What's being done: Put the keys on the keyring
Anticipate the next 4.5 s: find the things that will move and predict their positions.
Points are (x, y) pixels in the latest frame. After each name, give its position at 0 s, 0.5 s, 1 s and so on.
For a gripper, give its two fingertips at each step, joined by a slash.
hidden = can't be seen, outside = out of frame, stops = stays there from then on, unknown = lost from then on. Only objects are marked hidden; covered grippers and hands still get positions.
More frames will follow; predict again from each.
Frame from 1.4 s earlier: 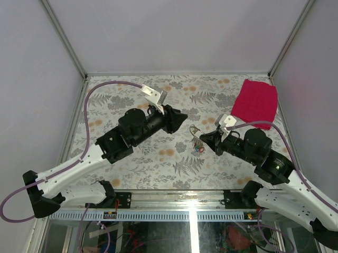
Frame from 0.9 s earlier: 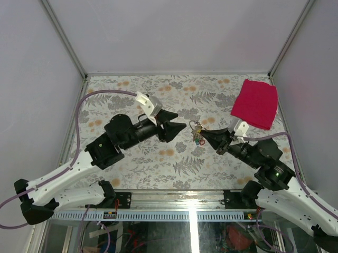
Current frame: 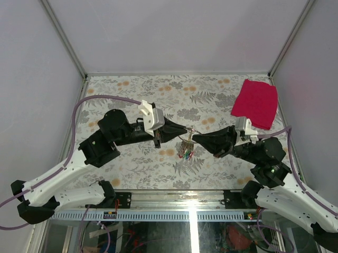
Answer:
keyring with tagged keys: (188, 143) (181, 136) (169, 136) (170, 136) (174, 140) (173, 138) (168, 132) stops
robot's left gripper: (188, 130)/(188, 131) (180, 119)/(181, 120) (165, 123)/(166, 124) (166, 125)/(166, 125) (177, 133)/(178, 134) (166, 125)/(167, 125) (159, 115)/(161, 116) (147, 99)/(158, 102) (122, 102)/(140, 103) (111, 121)/(129, 117)
robot's right gripper: (192, 137)/(192, 137) (200, 136)/(207, 125) (202, 136)/(210, 127) (202, 136)/(211, 126) (200, 137)/(215, 122) (201, 138)/(217, 124) (198, 142)/(214, 130) (197, 142)/(213, 133) (213, 129)/(233, 123) (225, 128)/(246, 125)

